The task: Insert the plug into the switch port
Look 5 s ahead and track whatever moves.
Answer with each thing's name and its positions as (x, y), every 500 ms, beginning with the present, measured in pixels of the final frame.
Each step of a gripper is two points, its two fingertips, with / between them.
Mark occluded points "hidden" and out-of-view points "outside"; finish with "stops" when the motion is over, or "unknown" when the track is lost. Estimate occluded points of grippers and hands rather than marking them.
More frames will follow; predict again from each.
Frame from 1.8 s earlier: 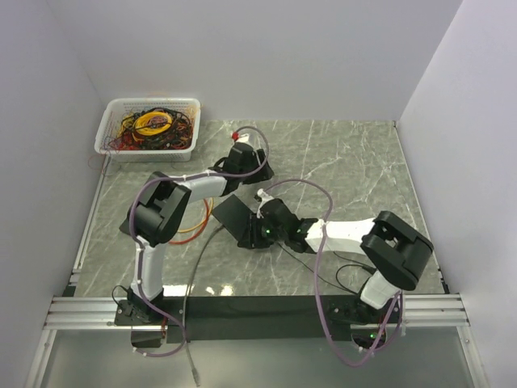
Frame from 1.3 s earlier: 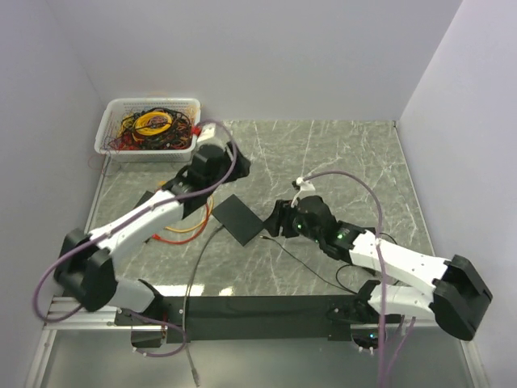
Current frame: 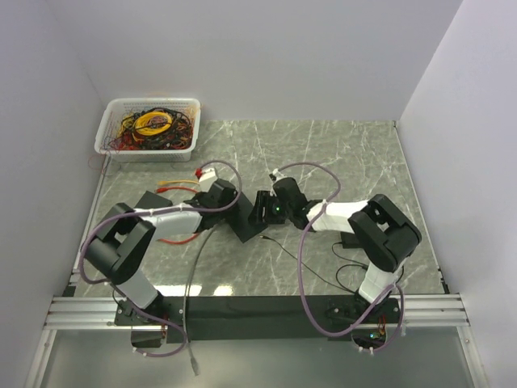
grey ethernet cable: (188, 290) (183, 260) (180, 244) stops
robot's left gripper: (218, 210)/(235, 204) (233, 196)/(250, 193) (251, 189)/(267, 189) (248, 185)/(265, 186) (237, 160)/(254, 160) (221, 184)/(238, 183) (213, 199)/(231, 198) (213, 201)/(230, 199) (213, 204)/(234, 202) (227, 182)/(244, 181) (238, 178)/(244, 178)
robot's right gripper: (249, 219)/(262, 220) (241, 235)/(253, 235) (236, 238)/(248, 238) (232, 237)/(244, 237) (250, 230)/(266, 226) (274, 247)/(288, 241) (260, 246)/(273, 239) (261, 242)/(266, 240) (261, 239)/(261, 238) (275, 236)/(275, 236) (274, 224)/(274, 224)

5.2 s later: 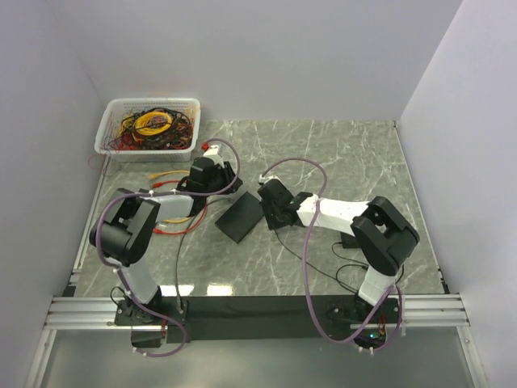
black network switch: (242, 217) (242, 217) (242, 217) (242, 217) (244, 219) (245, 221) (246, 221) (246, 222) (249, 224) (253, 224) (254, 225)
robot's left gripper: (236, 182)/(242, 182) (239, 190)/(244, 190) (242, 190)/(247, 190) (246, 191)/(251, 192) (249, 194)/(254, 195) (251, 195)/(256, 197) (253, 196)/(257, 197) (253, 196)/(257, 198) (259, 198)/(263, 201) stops
robot's right gripper: (272, 224)/(272, 224) (268, 222)/(268, 222) (268, 223)/(268, 223) (268, 219)/(268, 219) (271, 221)/(271, 221) (274, 227)/(274, 227) (272, 228)/(272, 228) (272, 228)/(272, 228) (278, 228)/(278, 228) (281, 225)/(281, 225) (283, 223)/(283, 223)

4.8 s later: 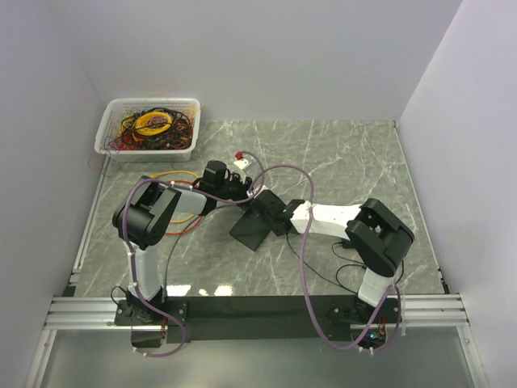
black network switch: (254, 225) (254, 225) (257, 223) (253, 219) (245, 211) (243, 208) stops
robot's left gripper: (260, 198)/(263, 201) (259, 198)/(262, 200) (259, 197)/(261, 199) (261, 194)/(263, 196) (253, 187)/(262, 192) (240, 175)/(254, 177) (227, 156)/(245, 156) (199, 198)/(218, 197) (158, 214)/(176, 203) (140, 226)/(166, 212) (135, 213)/(160, 200)
robot's right gripper: (283, 224)/(283, 224) (283, 222)/(283, 222) (284, 218)/(284, 218) (279, 219)/(279, 219) (267, 212)/(270, 209) (259, 205)/(272, 196) (269, 215)/(286, 207) (285, 236)/(302, 224) (301, 238)/(318, 228) (296, 244)/(312, 231) (292, 245)/(308, 232)

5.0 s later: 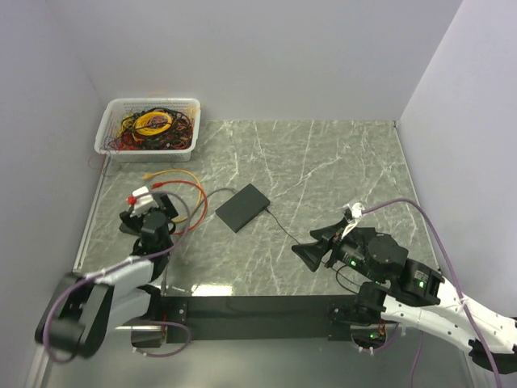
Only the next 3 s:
robot's left gripper: (136, 211)/(162, 199) (143, 196)/(170, 188) (138, 192)/(164, 183) stops
robot's right gripper: (291, 246)/(308, 233) (285, 247)/(302, 234) (285, 223)/(310, 216) (346, 187)/(374, 194) (339, 191)/(364, 195) (346, 181)/(371, 185) (342, 181)/(367, 185)

